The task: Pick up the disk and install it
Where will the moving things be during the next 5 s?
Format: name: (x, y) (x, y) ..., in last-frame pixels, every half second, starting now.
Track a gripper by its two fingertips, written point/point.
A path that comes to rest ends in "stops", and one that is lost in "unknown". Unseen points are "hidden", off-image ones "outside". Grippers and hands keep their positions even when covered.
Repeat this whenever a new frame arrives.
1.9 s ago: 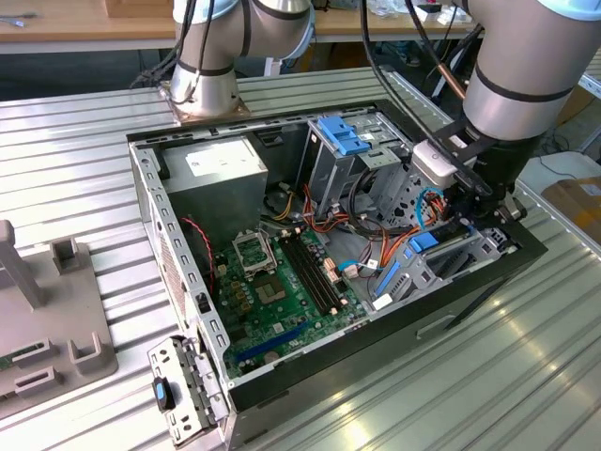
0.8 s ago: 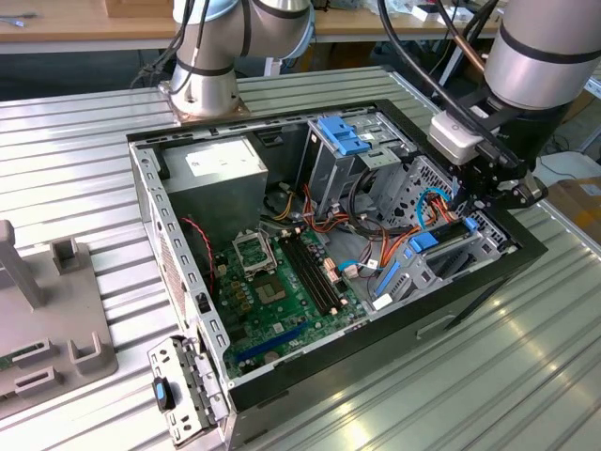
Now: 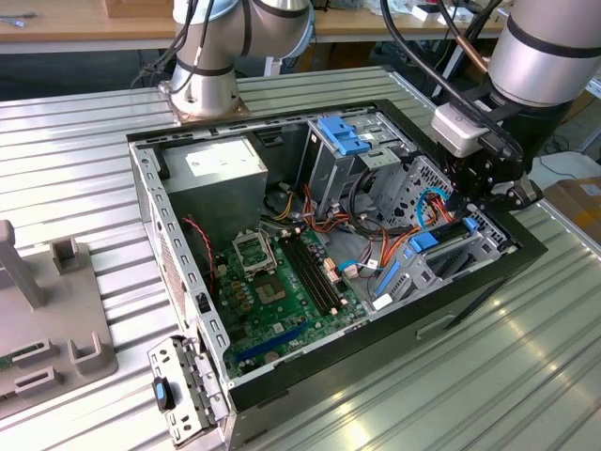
gripper: (456, 206)/(464, 214) (449, 210)/(456, 218) (437, 216)/(443, 224) (440, 211)/(447, 219) (445, 205)/(452, 213) (441, 201)/(448, 208) (441, 201)/(448, 208) (441, 201)/(448, 208) (444, 200)/(451, 207) (441, 195)/(455, 211) (448, 189)/(467, 211)

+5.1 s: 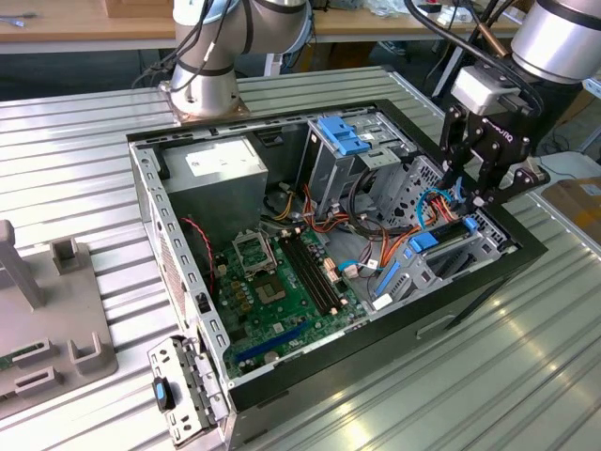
gripper: (448, 188)/(468, 210) (447, 189)/(466, 211) (442, 190)/(461, 212) (445, 185)/(465, 207) (450, 183)/(471, 205) (456, 182)/(476, 203) (460, 178)/(480, 199) (462, 178)/(482, 199) (463, 174)/(484, 196) (466, 171)/(487, 193) (472, 177)/(494, 199)

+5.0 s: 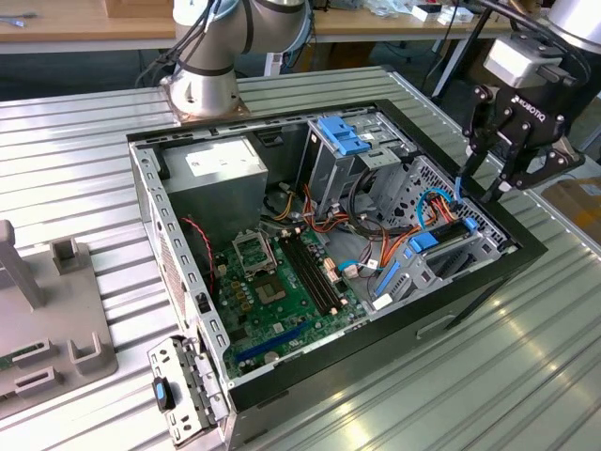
gripper: (472, 177)/(494, 199) (466, 185)/(487, 207) (457, 196)/(477, 218) (454, 198)/(474, 220) (455, 200)/(472, 219) (463, 210)/(464, 211) stops

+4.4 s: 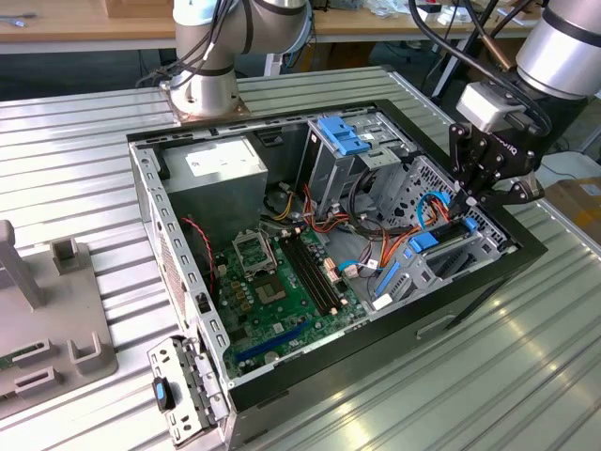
gripper: (460, 209)/(460, 209) (459, 209)/(460, 209) (459, 209)/(460, 209) (454, 202)/(466, 216) (451, 204)/(464, 219) (442, 194)/(453, 210) (444, 198)/(450, 206) (446, 200)/(449, 204) stops

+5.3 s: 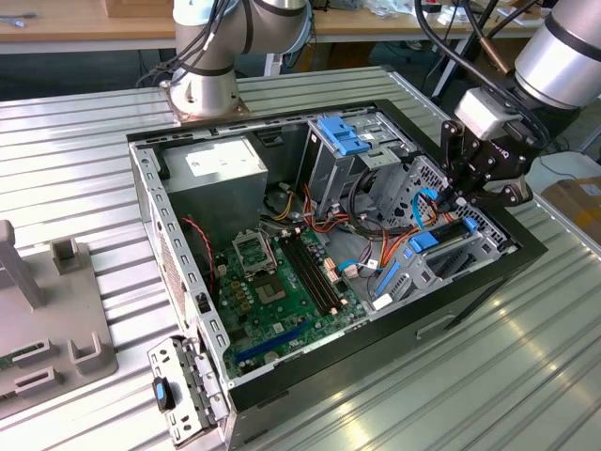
gripper: (446, 204)/(449, 208) (450, 209)/(453, 212) (451, 209)/(454, 213) (455, 215)/(459, 219) (453, 216)/(456, 220) (451, 217)/(454, 221) stops

